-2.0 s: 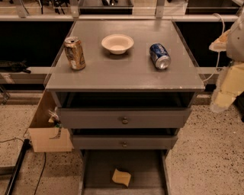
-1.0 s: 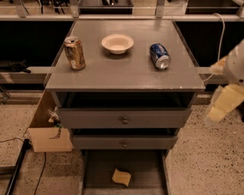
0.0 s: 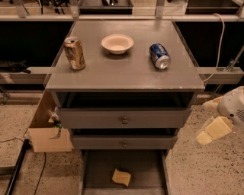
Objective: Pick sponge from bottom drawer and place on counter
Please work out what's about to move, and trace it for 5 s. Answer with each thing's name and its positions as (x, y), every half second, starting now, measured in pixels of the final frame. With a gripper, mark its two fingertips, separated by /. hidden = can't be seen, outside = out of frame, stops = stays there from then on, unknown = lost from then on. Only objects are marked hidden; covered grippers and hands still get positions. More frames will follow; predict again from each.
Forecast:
robot gripper: (196, 145)/(203, 105) (183, 145)/(193, 108) (161, 147)/(177, 118) (156, 151)/(171, 123) (144, 154)/(161, 130) (137, 159)/(158, 142) (135, 159)/(156, 145) (134, 161)/(156, 147) (131, 164)/(155, 150) (125, 162)/(151, 151) (124, 165)/(150, 158)

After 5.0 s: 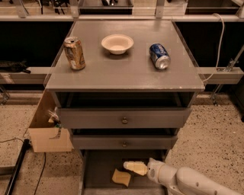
robot gripper: (124, 165)/(150, 158) (125, 163)/(150, 160) (124, 163)/(149, 158) (120, 163)/(147, 155) (117, 164)/(146, 152) (115, 165)/(144, 152) (113, 170)/(139, 153) (122, 179)/(147, 160) (126, 182)/(150, 163) (125, 184)/(149, 165) (121, 188)/(146, 169)

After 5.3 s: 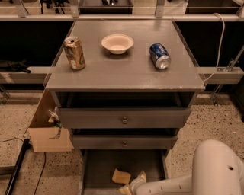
robot gripper: (119, 190)/(143, 171) (114, 185)/(137, 164) (110, 176)/(132, 155) (113, 178)/(136, 158) (116, 181)/(138, 161) (117, 183)/(138, 161) (117, 183)/(136, 160) (116, 184)/(136, 160) (114, 186)/(133, 162) stops

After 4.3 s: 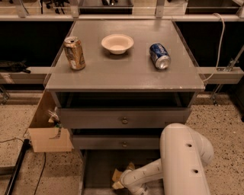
yellow sponge: (122, 177) (122, 177) (122, 177) (124, 175) (124, 174) (125, 174) (125, 174) (125, 173) (126, 172) (127, 170) (128, 169)
robot gripper: (113, 187)/(131, 163) (115, 186)/(133, 163) (115, 186)/(133, 163) (118, 180)/(130, 166) (120, 178)/(129, 168) (121, 178)/(128, 168) (121, 177)/(128, 169) (121, 177)/(128, 169) (119, 180)/(130, 167) (116, 185)/(134, 164) (118, 185)/(138, 163)

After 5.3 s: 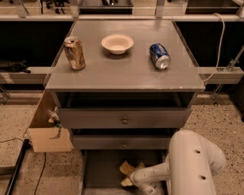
yellow sponge: (128, 169) (128, 169) (128, 169) (129, 169) (130, 168) (130, 168) (130, 168) (133, 172) (138, 175) (142, 177) (142, 176)
robot gripper: (121, 184)/(141, 163) (120, 179)/(140, 160) (121, 176)/(138, 160) (123, 174)/(136, 161) (125, 171)/(133, 163) (125, 171)/(133, 163) (125, 171)/(133, 163) (128, 175)/(137, 166) (133, 178)/(142, 170) (137, 180)/(146, 172) (138, 180)/(147, 171)

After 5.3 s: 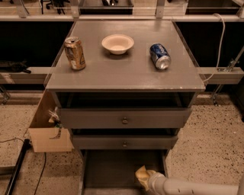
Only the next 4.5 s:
yellow sponge: (143, 176) (142, 169) (146, 162) (149, 158) (151, 157) (153, 154) (156, 151) (159, 149) (162, 140) (168, 122)
robot gripper: (138, 180)/(148, 171) (138, 174)/(147, 164) (141, 168)/(150, 157) (144, 164)/(154, 153) (145, 163)/(155, 152) (147, 161)/(157, 149) (150, 159)/(162, 145) (152, 157)/(165, 142) (155, 148)/(168, 133) (160, 130)/(173, 115)

